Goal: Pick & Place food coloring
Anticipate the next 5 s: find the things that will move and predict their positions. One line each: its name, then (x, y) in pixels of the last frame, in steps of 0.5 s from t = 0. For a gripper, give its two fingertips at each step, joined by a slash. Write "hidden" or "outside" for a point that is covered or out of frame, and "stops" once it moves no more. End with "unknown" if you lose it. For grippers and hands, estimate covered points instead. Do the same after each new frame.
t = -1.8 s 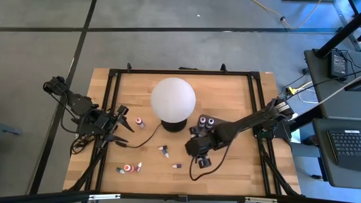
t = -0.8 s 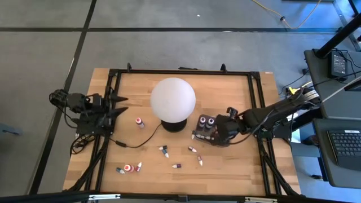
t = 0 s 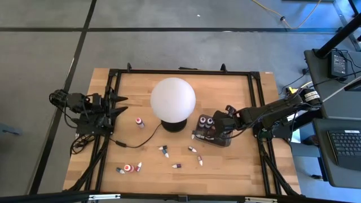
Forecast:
large burgundy food coloring bottle: (202, 122) (202, 122) (202, 122) (202, 122) (202, 122) (203, 122) (204, 122) (208, 123) stops
large violet food coloring bottle: (209, 123) (209, 123) (209, 123) (209, 123) (209, 123) (209, 123) (210, 124) (215, 127) stops
large red food coloring bottle: (215, 124) (215, 124) (215, 124) (215, 124) (215, 124) (216, 125) (217, 126) (218, 133) hidden hidden hidden
robot's right gripper: (215, 125)/(217, 121) (214, 125)/(217, 120) (213, 126)/(217, 117) (201, 150)/(202, 139) (199, 163)/(203, 156) (198, 161)/(203, 153) (197, 162)/(202, 155) (196, 163)/(201, 155) (197, 163)/(201, 155) (198, 161)/(202, 155) (200, 159)/(201, 156)

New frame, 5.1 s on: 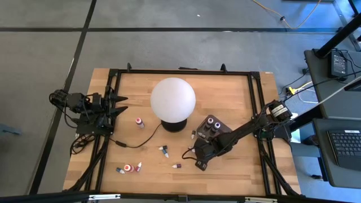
robot's right gripper: (199, 159)/(201, 157) (202, 157)/(203, 154) (209, 142)/(210, 139) (214, 143)/(216, 141) (218, 142)/(220, 139) (216, 140)/(218, 137) (215, 141)/(218, 137) (198, 147)/(197, 140) (189, 146)/(186, 140) (188, 143)/(187, 137) (190, 137)/(189, 131)

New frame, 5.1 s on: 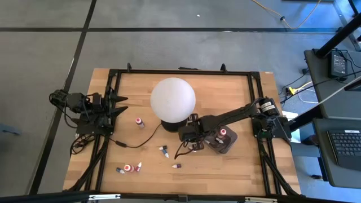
gray bottle holder tray: (217, 135) (219, 135) (222, 134) stops
large red food coloring bottle: (221, 134) (224, 134) (227, 134) (230, 134) (230, 134) (230, 134) (230, 134) (230, 134) hidden hidden hidden
small red food coloring bottle: (219, 140) (222, 140) (225, 140) (227, 140) (227, 140) (227, 140) (227, 140) (227, 140) (227, 140) (227, 140) hidden
small dark food coloring bottle: (209, 143) (211, 142) (214, 142) (217, 142) (217, 142) (217, 142) (217, 142) (217, 142) hidden hidden hidden
robot's right gripper: (192, 136)/(191, 130) (201, 134)/(201, 128) (199, 134)/(198, 128) (194, 138)/(192, 133) (194, 137)/(191, 132) (195, 136)/(193, 131) (195, 134)/(194, 132) (206, 139)/(206, 136) (217, 138)/(218, 136) (219, 137)/(220, 134) (216, 134)/(217, 127)

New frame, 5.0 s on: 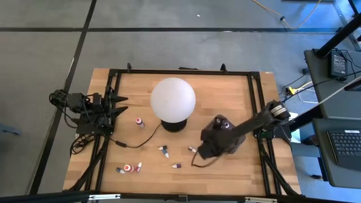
large crimson food coloring bottle: (140, 123) (140, 123) (140, 123) (140, 123) (140, 123) hidden hidden hidden hidden (138, 124) (148, 140)
robot's left gripper: (129, 99)/(129, 107) (128, 99)/(128, 107) (128, 102)/(127, 110) (143, 115)/(143, 122) (142, 111)/(146, 115) (140, 118)/(144, 122) (136, 118)/(140, 122) (135, 118)/(140, 122) (135, 118)/(140, 122) (136, 119)/(139, 121) (147, 135)/(148, 137)
robot's right gripper: (216, 134)/(217, 127) (209, 131)/(212, 124) (211, 129)/(213, 121) (214, 132)/(215, 124) stops

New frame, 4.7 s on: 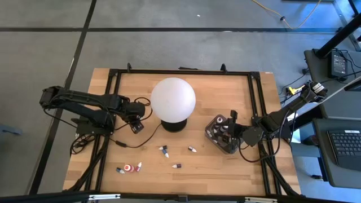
large crimson food coloring bottle: (138, 124) (154, 150) (164, 166) hidden hidden hidden hidden (199, 158) stops
robot's left gripper: (137, 121)/(139, 124) (151, 144)/(150, 147) (168, 158)/(166, 163) (195, 150)/(194, 154) (198, 153)/(197, 157) (198, 155)/(197, 160) (198, 156)/(196, 162) (193, 153)/(191, 162) (186, 161)/(181, 171) (152, 119)/(150, 131) (144, 116)/(141, 128)
robot's right gripper: (214, 134)/(215, 125) (214, 134)/(215, 125) (214, 134)/(215, 125) (215, 134)/(217, 126) (217, 133)/(218, 125) (217, 133)/(218, 125) (217, 133)/(218, 125) (217, 134)/(218, 127) (216, 136)/(217, 129) (212, 144)/(211, 136) (211, 143)/(210, 135)

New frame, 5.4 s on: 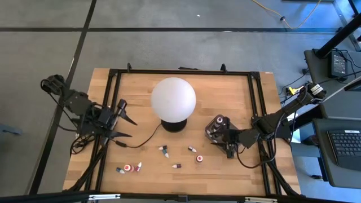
large crimson food coloring bottle: (199, 158) (199, 158) (199, 158) hidden hidden hidden hidden hidden hidden (233, 153) hidden
robot's left gripper: (138, 125)/(133, 135) (130, 119)/(126, 129) (131, 120)/(127, 129) (131, 120)/(127, 129) (131, 120)/(127, 129) (131, 120)/(127, 129) (132, 117)/(129, 126) stops
robot's right gripper: (210, 143)/(210, 135) (202, 147)/(201, 138) (198, 160)/(195, 152) (199, 162)/(197, 154) (200, 162)/(199, 154) (201, 160)/(199, 152) (200, 159)/(199, 154) (207, 154)/(207, 150) (228, 144)/(230, 140) (235, 142)/(238, 138) (235, 142)/(237, 138)

